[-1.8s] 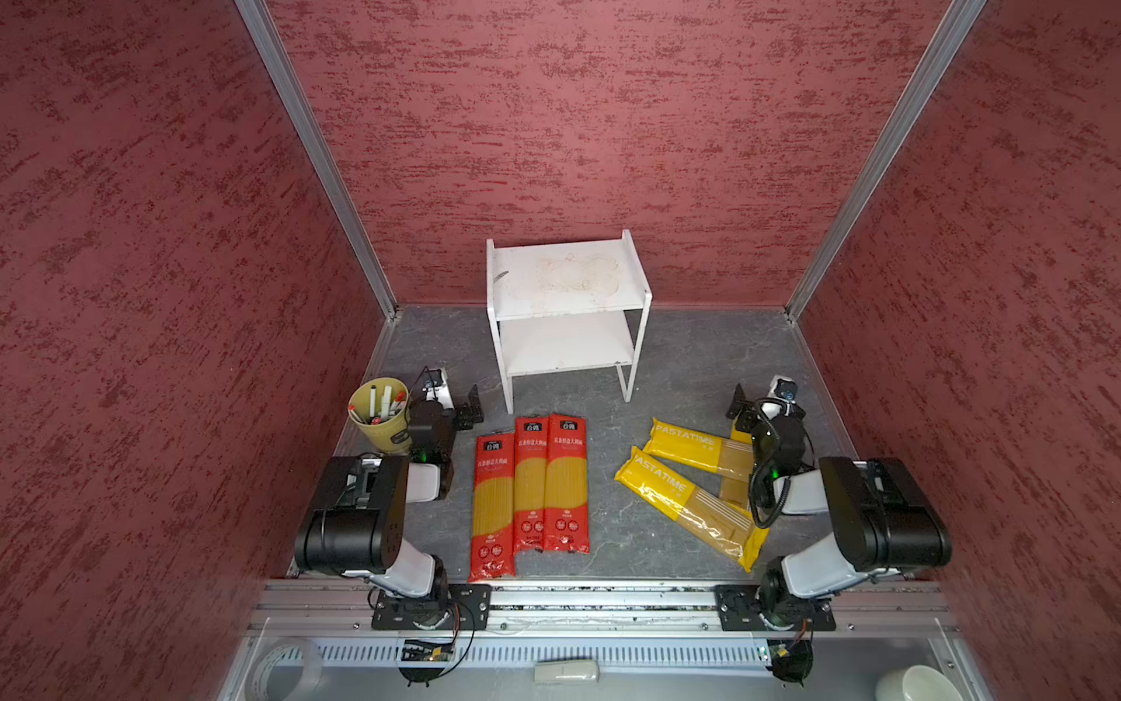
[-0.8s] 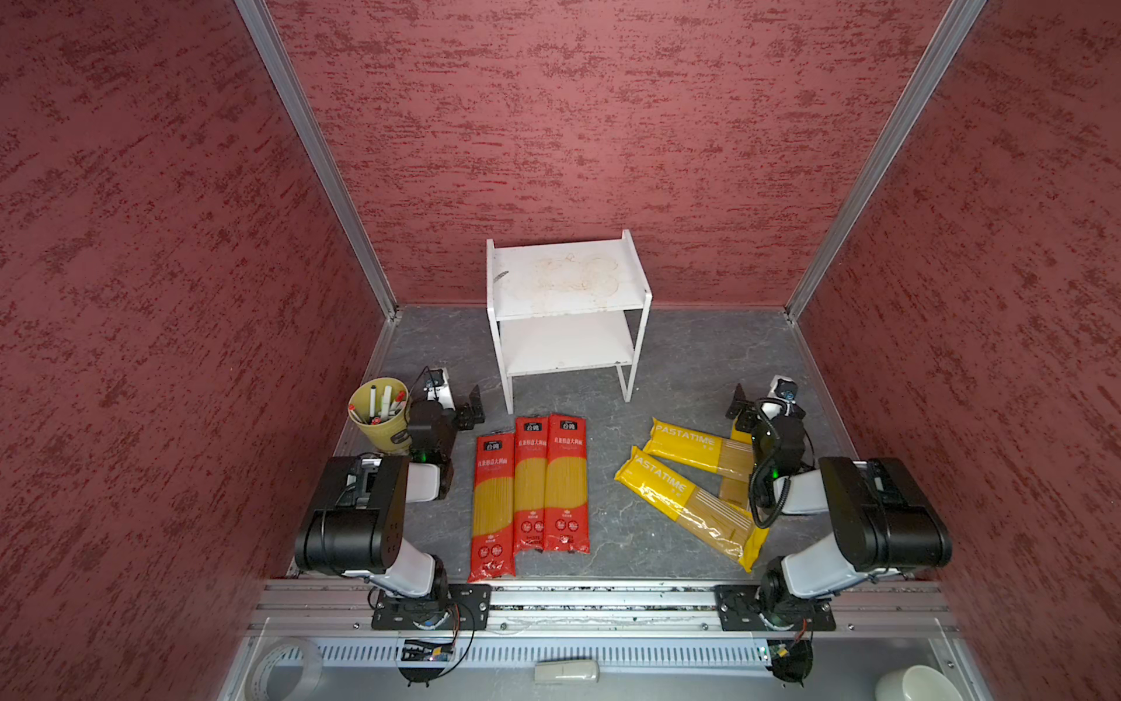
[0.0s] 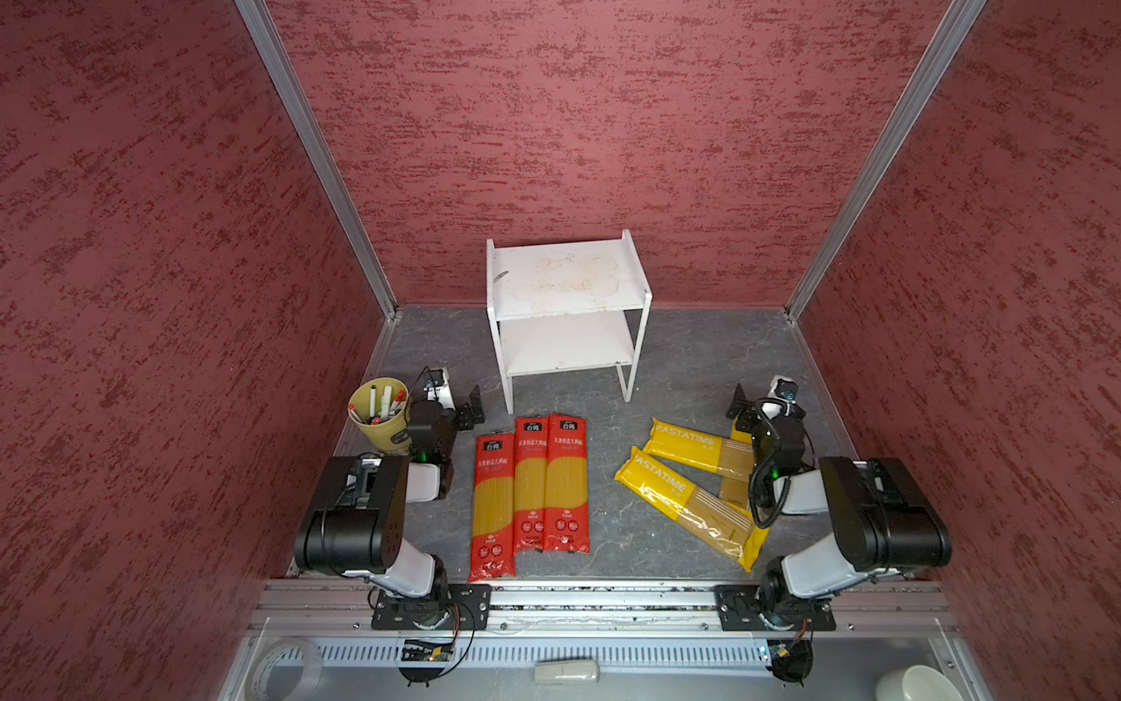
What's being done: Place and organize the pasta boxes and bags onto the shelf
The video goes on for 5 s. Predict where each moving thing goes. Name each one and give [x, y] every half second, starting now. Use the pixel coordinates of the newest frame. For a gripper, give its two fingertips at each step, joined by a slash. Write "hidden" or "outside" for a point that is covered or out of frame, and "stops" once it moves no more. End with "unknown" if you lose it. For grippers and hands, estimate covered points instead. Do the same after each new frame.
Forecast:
robot's left gripper: [436, 391]/[477, 388] [436, 391]/[477, 387] [426, 376]/[471, 369] [411, 382]/[448, 360] [503, 430]/[543, 423] [527, 472]/[565, 468] [536, 474]/[566, 465] [537, 480]/[562, 470] [547, 486]/[567, 478] [550, 475]/[563, 468] [543, 484]/[557, 478]
robot's right gripper: [740, 386]/[782, 396] [741, 386]/[783, 396] [769, 350]/[811, 372] [714, 361]/[744, 378] [630, 412]/[653, 417] [585, 465]/[607, 469] [570, 461]/[590, 468] [581, 463]/[598, 472] stops

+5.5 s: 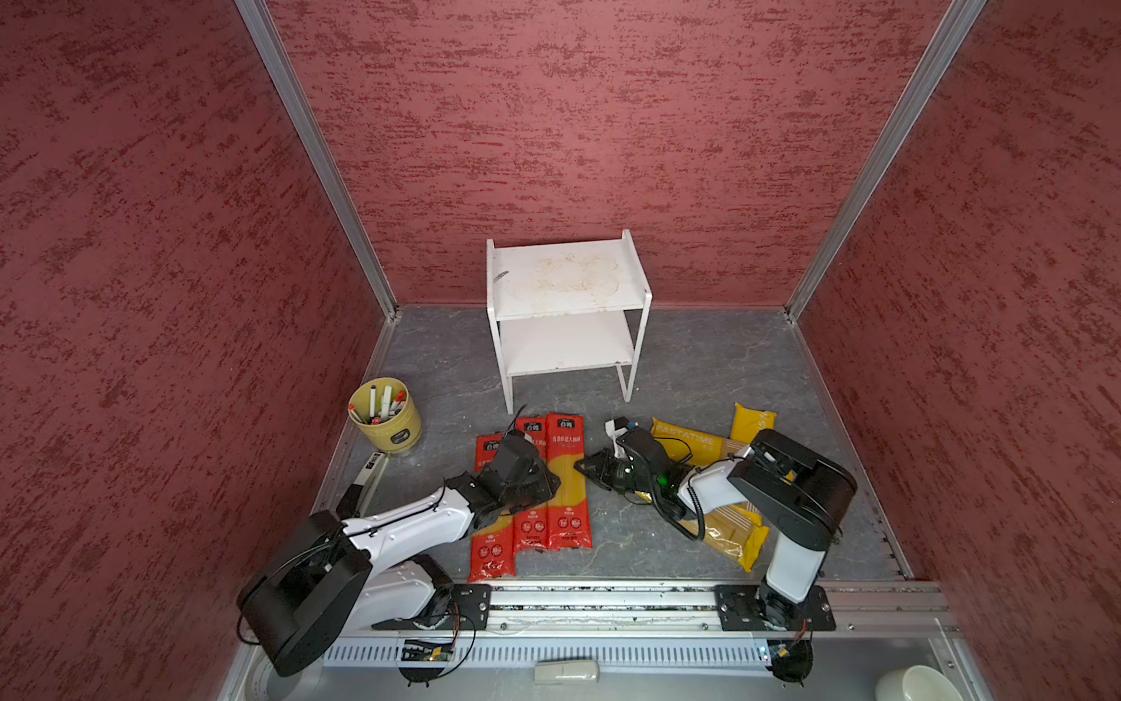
red spaghetti bag: [567, 480] [574, 471] [565, 444] [552, 418] [547, 406] [547, 398] [543, 373] [541, 348] [543, 331] [541, 294] [524, 281]
robot's left gripper: [551, 486]/[560, 482] [526, 452]/[545, 443] [534, 446]/[551, 440] [545, 440]/[560, 441] [559, 426]/[568, 429] [560, 422]/[565, 423] [550, 390]/[556, 389] [555, 370]/[561, 367] [526, 365]/[539, 357] [482, 390]/[501, 378] [484, 404]/[502, 390]
robot's right gripper: [575, 466]/[576, 467] [576, 459]/[577, 459] [569, 446]/[570, 445] [561, 426]/[561, 425] [555, 397]/[555, 396] [560, 386]/[560, 384] [573, 402]/[577, 395] [569, 411]/[570, 409] [560, 392]/[560, 392] [545, 320]/[546, 323] [525, 315]/[526, 318]

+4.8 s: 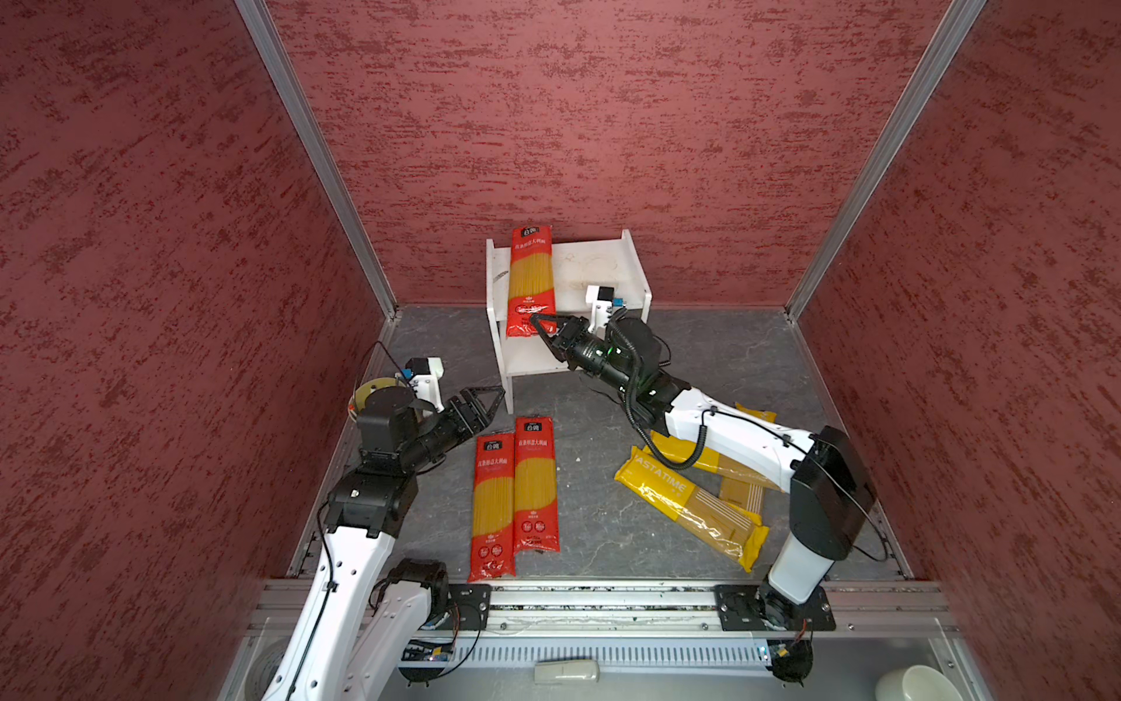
red spaghetti bag: [534, 484] [534, 484] [534, 484] [534, 484] [534, 484] [536, 484] [545, 483] [558, 480] [555, 479] [570, 482] [576, 464]
robot's left gripper: [483, 404]/[502, 391] [485, 406]/[503, 392] [498, 416]/[517, 405] [524, 477]/[551, 471] [507, 504]/[532, 494] [520, 502]/[536, 495] [525, 497]/[540, 491] [530, 496]/[544, 491] [534, 494]/[546, 489] [525, 469]/[538, 464] [527, 455]/[543, 453]
robot's right gripper: [532, 317]/[534, 320] [518, 315]/[521, 321] [530, 334]/[537, 346] [557, 428]/[567, 435] [549, 465]/[562, 470] [544, 469]/[549, 471] [557, 468]/[557, 468] [565, 462]/[572, 467] [562, 461]/[564, 462] [572, 462]/[573, 463] [580, 450]/[580, 450]

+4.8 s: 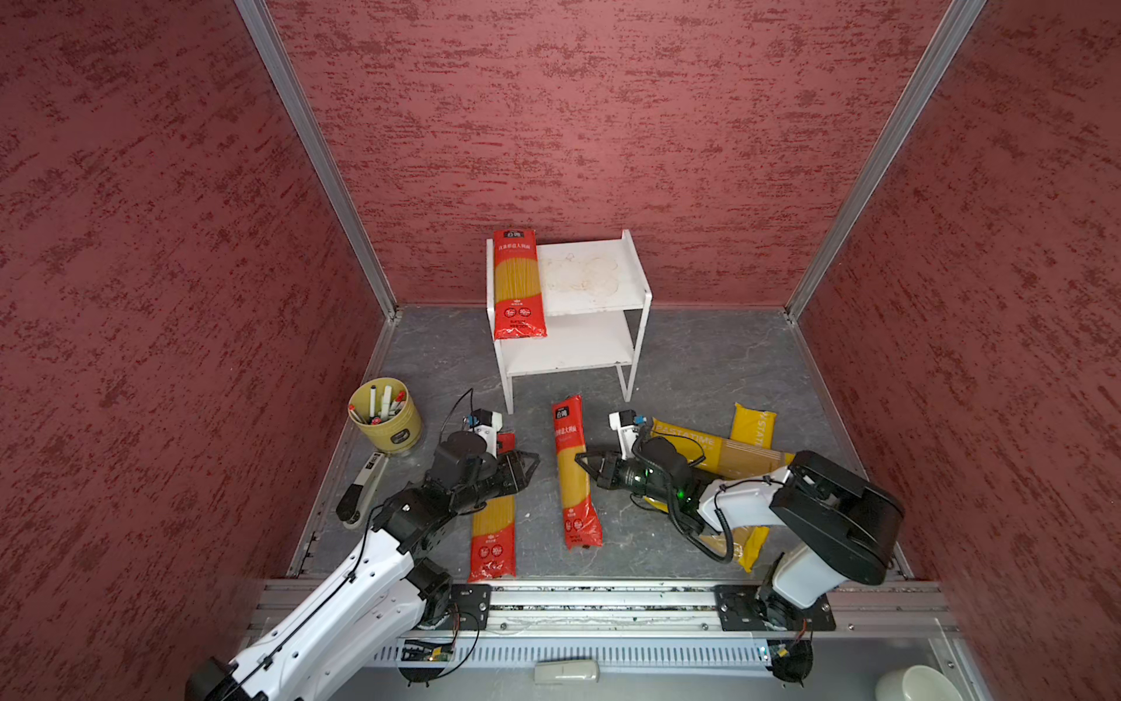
red spaghetti bag: [575, 471] [578, 454] [566, 450] [558, 442] [554, 435] [552, 426] [546, 405] [543, 388] [537, 371] [549, 327] [562, 280]
robot's left gripper: [525, 463]/[539, 459] [533, 450]/[552, 452] [540, 443]/[557, 450] [549, 438]/[561, 448] [555, 436]/[562, 443] [555, 431]/[559, 434] [548, 401]/[553, 402] [546, 392]/[552, 393] [541, 375]/[554, 378] [514, 371]/[532, 376] [528, 400]/[544, 404]
robot's right gripper: [576, 458]/[577, 458] [582, 445]/[583, 444] [574, 445]/[574, 444] [569, 443]/[568, 441] [563, 432]/[563, 430] [570, 420]/[569, 411] [580, 439]/[579, 424] [565, 446]/[564, 439] [559, 430]/[559, 427] [560, 382]/[560, 381] [569, 320]/[570, 322]

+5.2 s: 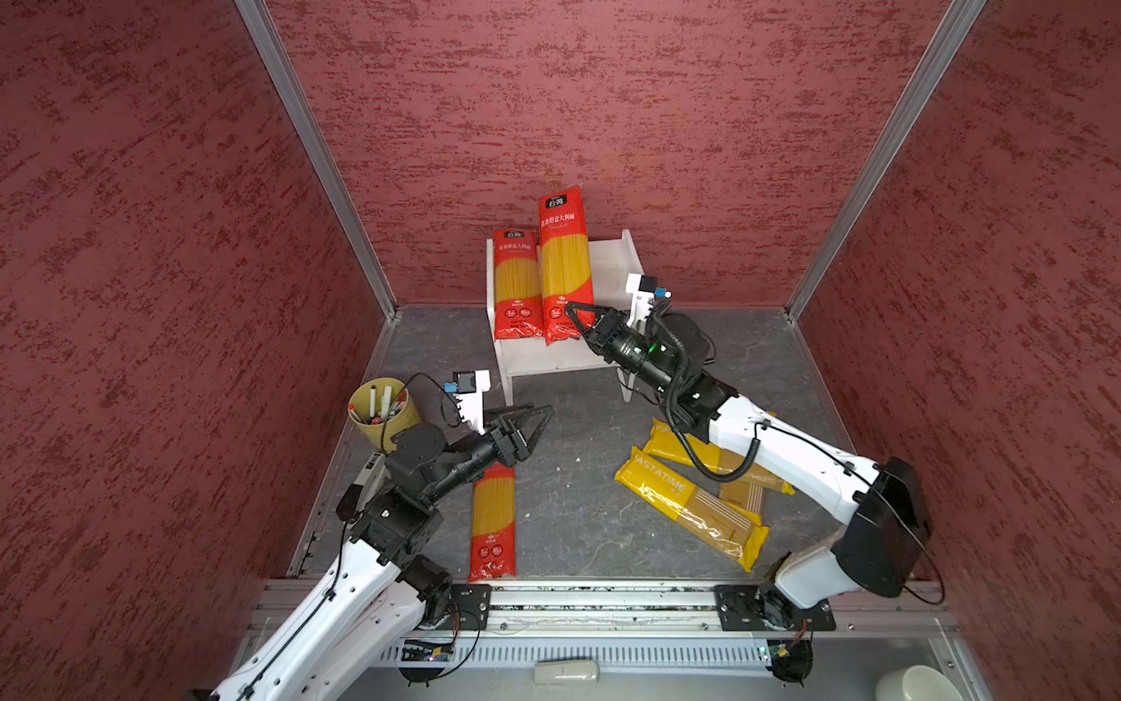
robot's left gripper: [534, 406]/[551, 409] [543, 413]/[561, 416] [552, 418]/[572, 423] [554, 419]/[574, 425] [554, 420]/[574, 426] [550, 420]/[572, 426] [537, 424]/[562, 428] [537, 442]/[565, 445] [484, 463]/[512, 450] [461, 496]/[487, 472] [461, 513]/[488, 484]
robot's right gripper: [571, 303]/[573, 307] [565, 301]/[569, 308] [572, 312]/[578, 323] [566, 313]/[567, 317] [565, 309]/[567, 318] [567, 319]/[572, 332] [594, 350]/[600, 356] [580, 402]/[591, 405] [558, 447]/[573, 452] [543, 452]/[559, 458] [542, 456]/[558, 461]

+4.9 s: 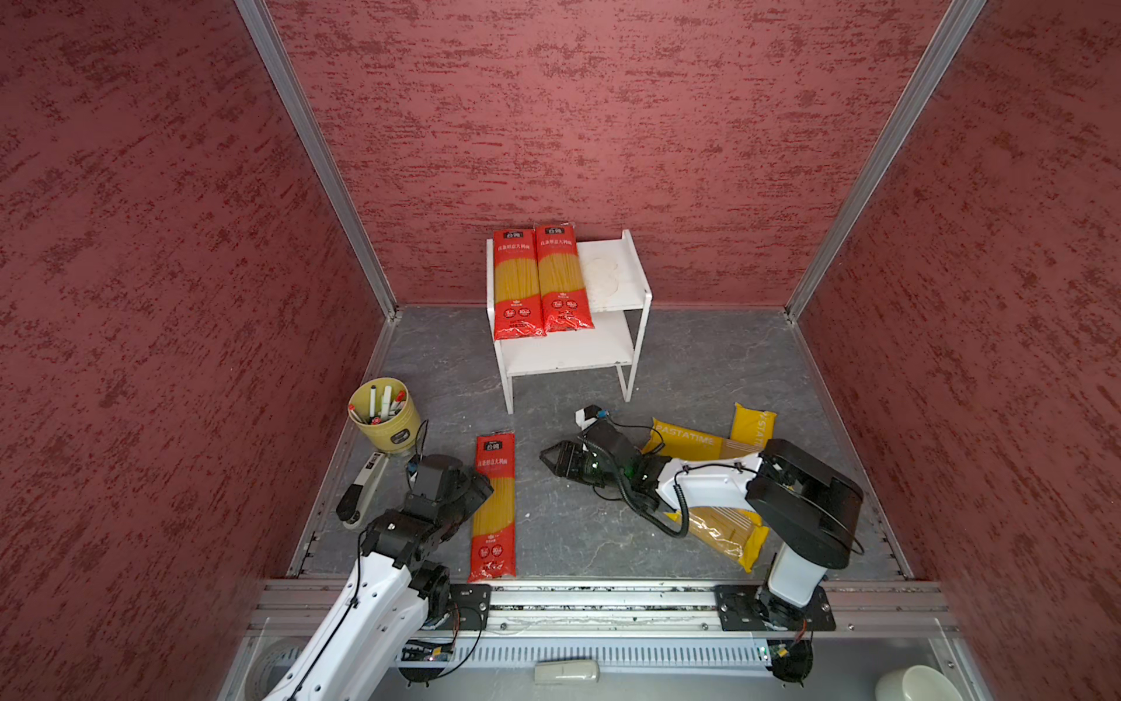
red spaghetti bag: [494, 506] [497, 505] [511, 499] [522, 494] [522, 494] [524, 493] stops
robot's left gripper: [460, 509]/[487, 481] [479, 522]/[505, 495] [506, 505]/[532, 483] [484, 501]/[505, 480] [501, 500]/[516, 487] [505, 497]/[518, 486] [519, 484]/[534, 474] [506, 493]/[527, 477] [501, 493]/[523, 476] stops
robot's right gripper: [542, 455]/[558, 461] [541, 457]/[557, 463] [545, 459]/[562, 465] [534, 460]/[551, 465] [516, 462]/[531, 466] [515, 461]/[519, 463] [546, 467]/[549, 468] [544, 459]/[556, 464] [533, 471]/[548, 476] [525, 464]/[541, 468] [527, 466]/[544, 468]

